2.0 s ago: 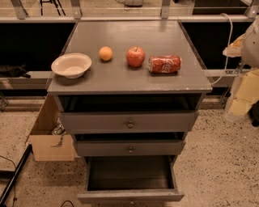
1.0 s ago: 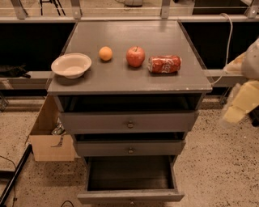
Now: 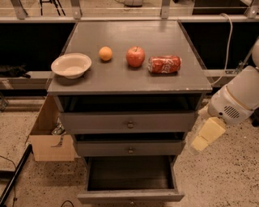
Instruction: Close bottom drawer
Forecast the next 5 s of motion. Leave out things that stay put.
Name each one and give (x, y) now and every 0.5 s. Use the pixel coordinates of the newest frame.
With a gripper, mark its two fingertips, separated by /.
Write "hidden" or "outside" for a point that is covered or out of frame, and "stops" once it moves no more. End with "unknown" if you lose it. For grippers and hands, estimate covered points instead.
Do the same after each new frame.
white gripper with yellow fingers: (192, 152)/(199, 113) (182, 157)/(190, 127) (172, 163)/(182, 140) (168, 164)/(178, 143) (167, 164)/(175, 139) (169, 170)/(177, 140) (171, 172)/(178, 140) (161, 177)/(170, 145) (155, 194)/(165, 161) (151, 205)/(163, 175) (146, 205)/(159, 176)

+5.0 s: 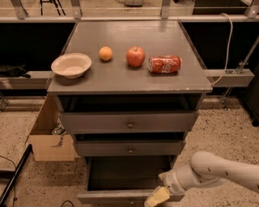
white gripper with yellow fingers: (146, 205)/(159, 176) (139, 205)/(153, 181) (136, 205)/(152, 189) (136, 205)/(152, 191) (135, 205)/(152, 193) (135, 205)/(152, 195) (139, 205)/(157, 200) (141, 205)/(158, 199) (140, 205)/(158, 199) (139, 205)/(153, 197) (139, 205)/(149, 199)

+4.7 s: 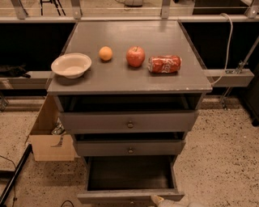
gray wooden drawer with knob: (131, 179) (131, 179) (131, 179) (131, 179) (131, 179) (131, 179) (131, 179) (131, 178) (131, 175) (131, 172) (131, 170)
white gripper with yellow fingers: (139, 205)/(152, 197) (139, 205)/(147, 200) (138, 205)/(142, 203) (138, 205)/(141, 205) (137, 205)/(140, 205) (137, 205)/(138, 202) (136, 203)/(137, 198) (135, 203)/(138, 197) (131, 203)/(141, 193) (127, 204)/(144, 190) (126, 203)/(143, 189)

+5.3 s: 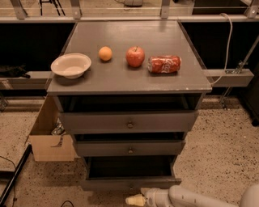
gray wooden drawer with knob: (131, 169) (131, 168) (131, 168) (131, 167) (131, 167) (131, 167) (131, 164) (131, 161) (131, 159) (130, 157) (130, 155)
white gripper with yellow fingers: (127, 201)/(141, 189) (128, 195)/(137, 186) (128, 189)/(132, 184) (129, 186)/(129, 182) (129, 186)/(129, 182) (127, 187)/(131, 181) (120, 190)/(137, 179) (120, 189)/(139, 177) (121, 187)/(139, 175) (121, 184)/(139, 172) (121, 180)/(137, 170)

